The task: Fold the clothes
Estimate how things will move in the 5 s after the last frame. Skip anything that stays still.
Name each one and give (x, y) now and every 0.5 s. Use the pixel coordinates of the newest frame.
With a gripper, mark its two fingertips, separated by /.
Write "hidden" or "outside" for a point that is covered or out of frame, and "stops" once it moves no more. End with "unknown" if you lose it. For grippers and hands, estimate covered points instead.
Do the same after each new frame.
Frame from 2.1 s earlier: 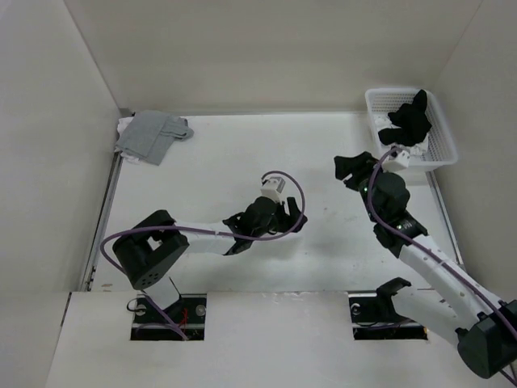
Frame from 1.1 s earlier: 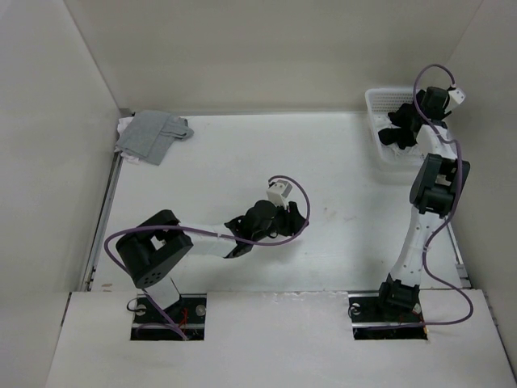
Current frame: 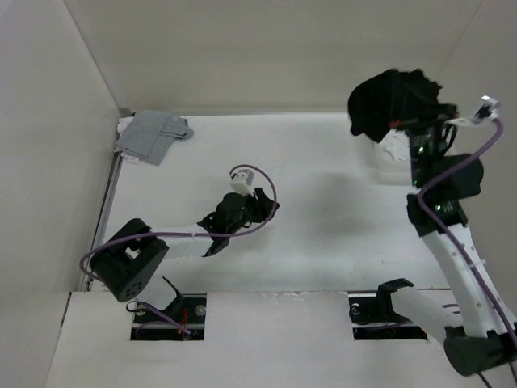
black tank top: (389, 102) (283, 205) (280, 208) (274, 205) (266, 202) (258, 198) (251, 196) (257, 194) (259, 195) (271, 200) (270, 199)
robot's left gripper: (267, 203)/(277, 203) (223, 196)/(235, 193) (243, 225)/(258, 225) (253, 220)/(256, 220) (237, 179)/(239, 179) (229, 173)/(232, 173) (214, 181)/(226, 176) (200, 221)/(209, 216) (200, 220)/(209, 215) (211, 228)/(220, 224) (235, 237)/(245, 234)
robot's right gripper: (394, 78)/(394, 78) (309, 186)/(314, 188) (305, 216)/(316, 219) (292, 210)/(292, 210) (312, 189)/(312, 189) (306, 157)/(306, 157) (273, 196)/(273, 196) (246, 257)/(257, 255) (251, 252)/(252, 252) (300, 244)/(300, 244) (304, 240)/(304, 240)

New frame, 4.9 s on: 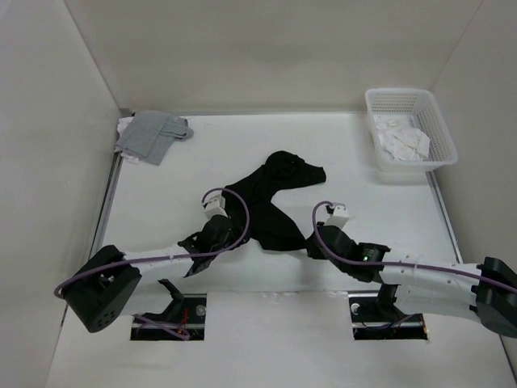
black tank top: (271, 200) (267, 195) (264, 191) (260, 187) (270, 118) (273, 126) (265, 186) stops
robot's left gripper: (241, 233)/(250, 231) (243, 225)/(245, 224) (190, 148)/(192, 148) (180, 110)/(182, 109) (160, 39)/(163, 38) (194, 176)/(197, 175) (183, 218)/(191, 212) (174, 230)/(185, 220) (182, 226)/(187, 222) (186, 224)/(187, 223) (188, 220)/(189, 218)
robot's right gripper: (304, 242)/(304, 242) (304, 235)/(304, 235) (357, 158)/(357, 158) (348, 95)/(348, 95) (370, 9)/(370, 9) (312, 191)/(312, 191) (305, 244)/(313, 244) (316, 256)/(324, 259) (317, 257)/(324, 260) (316, 254)/(323, 257) (312, 254)/(316, 257)

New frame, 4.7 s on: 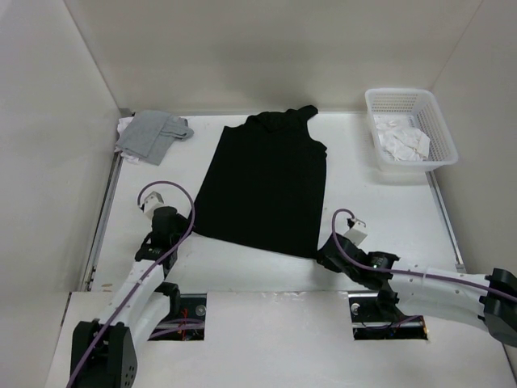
black tank top: (265, 186) (265, 186) (265, 176) (266, 163) (265, 151) (260, 118) (256, 97) (251, 172) (251, 199) (254, 189) (253, 180)
robot's left gripper: (186, 222)/(188, 220) (188, 219)/(190, 218) (180, 193)/(181, 192) (122, 116)/(123, 114) (128, 68)/(130, 66) (145, 47)/(147, 45) (134, 69)/(136, 67) (168, 199)/(169, 198) (161, 209)/(162, 208) (179, 165)/(180, 164) (187, 130)/(189, 128)
robot's right gripper: (316, 254)/(322, 256) (313, 254)/(314, 255) (326, 220)/(326, 220) (392, 116)/(392, 116) (391, 37)/(391, 37) (345, 11)/(345, 11) (356, 53)/(356, 53) (315, 220)/(315, 220) (311, 265)/(311, 265) (323, 176)/(323, 176) (316, 147)/(316, 147)

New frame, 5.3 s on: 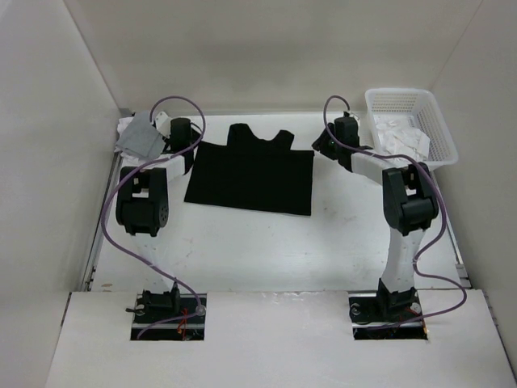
black tank top: (252, 173) (252, 173) (252, 173) (252, 174) (253, 176) (254, 211) (255, 234) (255, 215) (254, 199) (254, 209) (256, 210)
robot's left gripper: (189, 140)/(196, 133) (182, 193)/(188, 187) (181, 204)/(186, 198) (184, 198)/(185, 196) (184, 194)/(185, 193) (151, 166)/(152, 165) (171, 188)/(172, 186) (188, 159)/(189, 157) (181, 182)/(182, 180) (173, 216)/(176, 210) (195, 209)/(199, 205)
robot's right gripper: (313, 145)/(320, 149) (305, 193)/(307, 193) (309, 212)/(315, 215) (306, 208)/(310, 211) (307, 210)/(307, 210) (346, 199)/(346, 199) (323, 201)/(323, 201) (313, 160)/(313, 160) (322, 184)/(322, 184) (318, 222)/(326, 226) (309, 209)/(313, 212)

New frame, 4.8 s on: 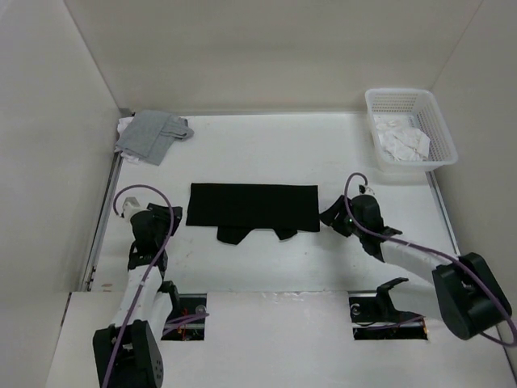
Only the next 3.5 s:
black tank top: (254, 209) (260, 210) (266, 212) (265, 212) (259, 212) stops
robot's left gripper: (176, 213)/(179, 207) (205, 204)/(210, 200) (227, 206)/(232, 203) (218, 203)/(222, 200) (209, 206)/(213, 202) (225, 209)/(233, 205) (190, 214)/(202, 206) (190, 218)/(202, 210)
robot's right gripper: (318, 216)/(327, 222) (309, 209)/(309, 209) (327, 199)/(327, 199) (260, 191)/(260, 191) (244, 207)/(255, 206) (309, 213)/(309, 213) (330, 205)/(344, 211) (326, 207)/(341, 213)

